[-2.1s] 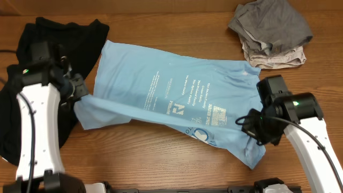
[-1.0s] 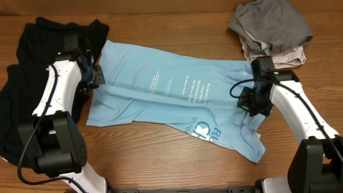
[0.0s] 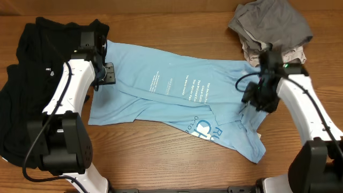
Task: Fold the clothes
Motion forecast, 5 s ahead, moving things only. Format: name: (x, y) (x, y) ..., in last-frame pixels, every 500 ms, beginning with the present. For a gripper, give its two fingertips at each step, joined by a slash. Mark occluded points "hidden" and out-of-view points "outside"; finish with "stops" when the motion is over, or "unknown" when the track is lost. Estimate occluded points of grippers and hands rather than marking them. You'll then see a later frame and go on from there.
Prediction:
robot's left gripper: (96, 81)/(110, 79) (94, 54)/(114, 51) (106, 48)/(123, 47) (102, 38)/(119, 37) (105, 43)/(121, 42) (108, 47)/(118, 46) (113, 53)/(113, 53) (105, 50)/(105, 50) (87, 52)/(87, 52) (82, 57)/(82, 57) (82, 58)/(82, 58)
robot's right gripper: (245, 103)/(258, 108) (248, 72)/(266, 77) (247, 72)/(266, 76) (247, 73)/(266, 77) (247, 73)/(265, 77) (245, 75)/(263, 79) (243, 69)/(261, 73) (241, 61)/(257, 64) (243, 63)/(258, 67) (238, 56)/(251, 60) (228, 59)/(238, 61)

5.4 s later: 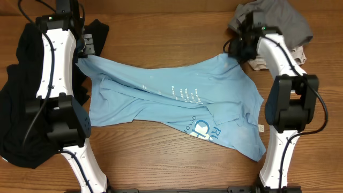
light blue T-shirt: (180, 100) (178, 99) (177, 101) (181, 113) (182, 113) (182, 114) (182, 114) (182, 114) (182, 114) (183, 113) (179, 112)
robot's left gripper: (82, 55)/(82, 55) (77, 59)/(78, 59) (70, 69)/(70, 69) (76, 88)/(76, 88) (83, 111)/(90, 109) (79, 103)/(96, 98) (89, 98)/(104, 94) (87, 106)/(104, 101) (86, 112)/(104, 108) (94, 106)/(102, 104) (98, 105)/(98, 105)
robot's right gripper: (233, 53)/(233, 53) (260, 58)/(260, 58) (272, 63)/(272, 63) (265, 94)/(265, 94) (257, 108)/(263, 110) (258, 103)/(268, 108) (257, 98)/(270, 103) (256, 96)/(271, 102) (256, 95)/(271, 101) (256, 95)/(271, 101) (253, 94)/(267, 100)

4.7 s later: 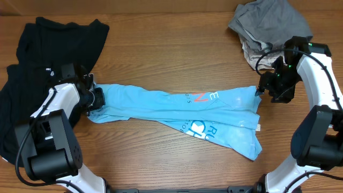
light blue T-shirt: (183, 113) (176, 111) (186, 112) (196, 115) (198, 115) (199, 115) (199, 115) (199, 115) (199, 115) (204, 114) (217, 111)
robot's left gripper: (100, 105)/(101, 104) (91, 91)/(91, 91) (129, 84)/(130, 84) (162, 98)/(163, 98) (168, 100)/(168, 100) (172, 98)/(172, 98) (172, 101)/(192, 108) (157, 97)/(180, 105) (133, 77)/(158, 81) (110, 75)/(137, 77) (73, 84)/(100, 79)
robot's right gripper: (256, 95)/(271, 101) (252, 93)/(266, 99) (251, 92)/(265, 99) (251, 92)/(265, 98) (251, 91)/(265, 97) (251, 91)/(266, 97) (251, 91)/(265, 97) (246, 101)/(259, 108) (234, 123)/(247, 131) (231, 125)/(232, 125) (257, 115)/(257, 116)

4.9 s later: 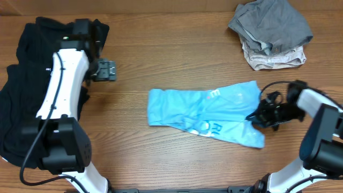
light blue T-shirt: (210, 113) (214, 110) (201, 111) (191, 111) (185, 111) (183, 111) stops
robot's left gripper: (81, 81)/(108, 78) (72, 84)/(99, 80) (75, 85)/(102, 79) (77, 84)/(103, 79) (77, 84)/(104, 78) (77, 83)/(104, 77) (78, 82)/(104, 76) (78, 82)/(104, 76) (78, 81)/(104, 76) (78, 81)/(104, 75) (78, 79)/(105, 73)
robot's right gripper: (249, 119)/(249, 119) (252, 108)/(253, 108) (210, 101)/(210, 101) (186, 106)/(186, 106) (161, 108)/(170, 107) (173, 99)/(191, 98) (177, 112)/(194, 110) (175, 114)/(175, 114) (146, 137)/(155, 133) (171, 89)/(186, 87) (189, 75)/(201, 75)

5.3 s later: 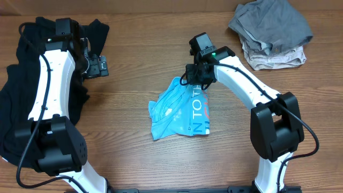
light blue T-shirt: (181, 109) (178, 109) (175, 109) (175, 107) (187, 98) (198, 91) (204, 92) (206, 92) (206, 92) (210, 92) (208, 77)
robot's right gripper: (191, 79)/(196, 79) (180, 77)/(180, 77) (139, 83)/(149, 80) (171, 89)/(195, 87) (182, 100)/(199, 98) (215, 87)/(239, 89) (180, 77)/(206, 76) (172, 85)/(196, 88) (180, 90)/(197, 92) (192, 91)/(193, 91) (203, 71)/(204, 71)

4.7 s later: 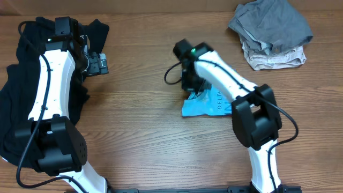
light blue T-shirt: (212, 91) (206, 67) (252, 43) (297, 20) (295, 19) (275, 25) (269, 27) (268, 28) stops
robot's left gripper: (78, 76)/(105, 70) (78, 75)/(105, 70) (78, 74)/(104, 68) (79, 72)/(105, 67) (79, 69)/(105, 63) stops
robot's right gripper: (197, 89)/(198, 89) (208, 62)/(209, 63) (260, 18)/(261, 18) outside outside (284, 13)/(285, 12) (234, 34)/(249, 27) (249, 10)/(280, 8) (249, 20)/(275, 36) (250, 23)/(280, 28) (273, 7)/(313, 2)

